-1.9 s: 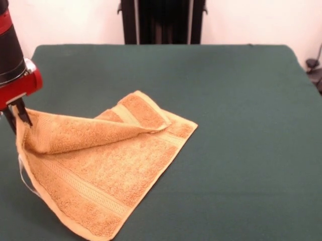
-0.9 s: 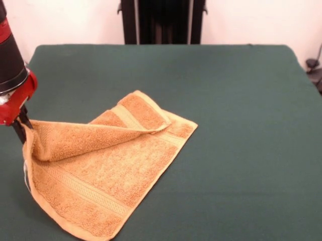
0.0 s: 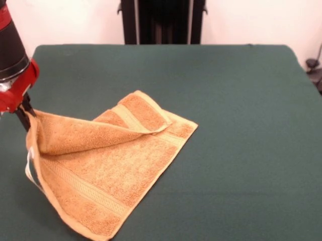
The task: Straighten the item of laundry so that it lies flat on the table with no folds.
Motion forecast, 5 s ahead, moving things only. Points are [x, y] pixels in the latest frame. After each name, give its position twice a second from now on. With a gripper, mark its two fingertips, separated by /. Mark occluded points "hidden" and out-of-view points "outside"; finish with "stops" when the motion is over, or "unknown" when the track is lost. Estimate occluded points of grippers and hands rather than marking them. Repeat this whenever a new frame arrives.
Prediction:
orange towel: [101, 161] [90, 154] [82, 155] [78, 168] [78, 166] [90, 151] [96, 153] [93, 157] [78, 167] [73, 165] [72, 168]
gripper: [38, 124]/[38, 124] [26, 112]/[26, 112] [12, 122]/[12, 122] [7, 146]/[7, 146] [9, 141]/[9, 141] [28, 120]/[28, 120] [43, 124]/[43, 124] [34, 139]/[34, 139] [13, 146]/[13, 146] outside [7, 138]/outside

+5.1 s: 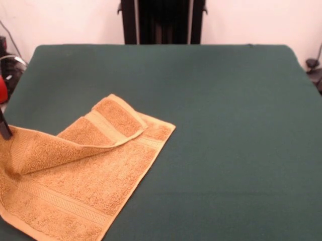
gripper: [11, 137]/outside [5, 141]/outside [4, 138]/outside [9, 131]/outside [8, 122]/outside [4, 109]/outside [19, 96]/outside [36, 96]/outside [45, 96]/[9, 96] [55, 102]/[21, 102] [64, 105]/[30, 105]

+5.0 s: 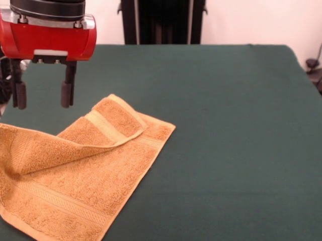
gripper: [65, 105]/[31, 105] [78, 105]/[44, 106] [95, 104]/[63, 105] [104, 103]/[73, 103] [104, 104]/[73, 103] [108, 104]/[77, 104] [128, 108]/[99, 108] [139, 110]/[110, 110] [139, 113]/[109, 113] [138, 116]/[109, 116] [139, 119]/[110, 119]

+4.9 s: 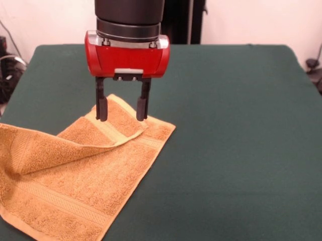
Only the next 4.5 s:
gripper: [138, 118]/[110, 118] [140, 119]/[111, 119] [141, 118]/[114, 118] [139, 117]/[113, 117] [137, 114]/[111, 114] [139, 113]/[114, 113] [140, 112]/[115, 112] [143, 111]/[119, 111] [149, 111]/[126, 111] [150, 111]/[127, 111]

